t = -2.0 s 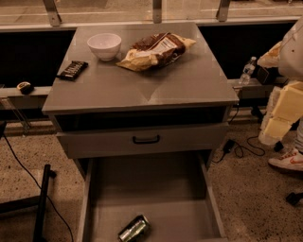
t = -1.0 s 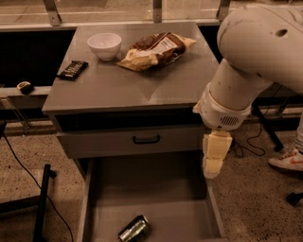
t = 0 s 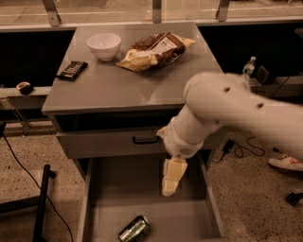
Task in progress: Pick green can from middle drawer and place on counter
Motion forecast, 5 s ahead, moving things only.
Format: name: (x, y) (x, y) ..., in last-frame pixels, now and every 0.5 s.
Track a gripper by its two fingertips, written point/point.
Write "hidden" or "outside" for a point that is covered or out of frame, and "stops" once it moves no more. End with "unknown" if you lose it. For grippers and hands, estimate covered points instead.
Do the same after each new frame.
green can: (134, 229) (134, 229) (134, 229) (134, 229) (134, 229) (134, 229) (134, 229) (132, 230) (131, 232) (129, 229) (134, 219)
robot gripper with yellow fingers: (157, 133)/(167, 195) (154, 141)/(164, 200) (147, 147)/(167, 204) (145, 163)/(173, 216) (138, 178)/(171, 224) (127, 193)/(167, 232) (121, 203)/(160, 239) (122, 209)/(151, 238) (123, 216)/(143, 237) (125, 216)/(141, 234) (130, 205)/(146, 224)

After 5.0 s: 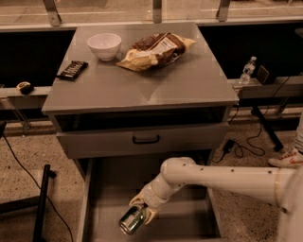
green can: (134, 219) (153, 190) (158, 179) (160, 170) (175, 143) (188, 109) (189, 69) (176, 76) (172, 77) stops
robot gripper with yellow fingers: (130, 205)/(146, 224) (149, 176)/(165, 195) (155, 165)/(171, 186) (158, 156)/(172, 178) (175, 128)/(188, 153) (190, 94)/(200, 122) (195, 55)/(197, 86) (182, 63)/(185, 89) (177, 65)/(180, 90) stops

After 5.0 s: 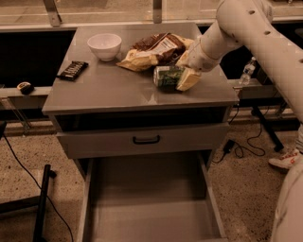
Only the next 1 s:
robot gripper with yellow fingers: (176, 65)/(179, 90) (176, 56)/(182, 97) (179, 53)/(187, 103)

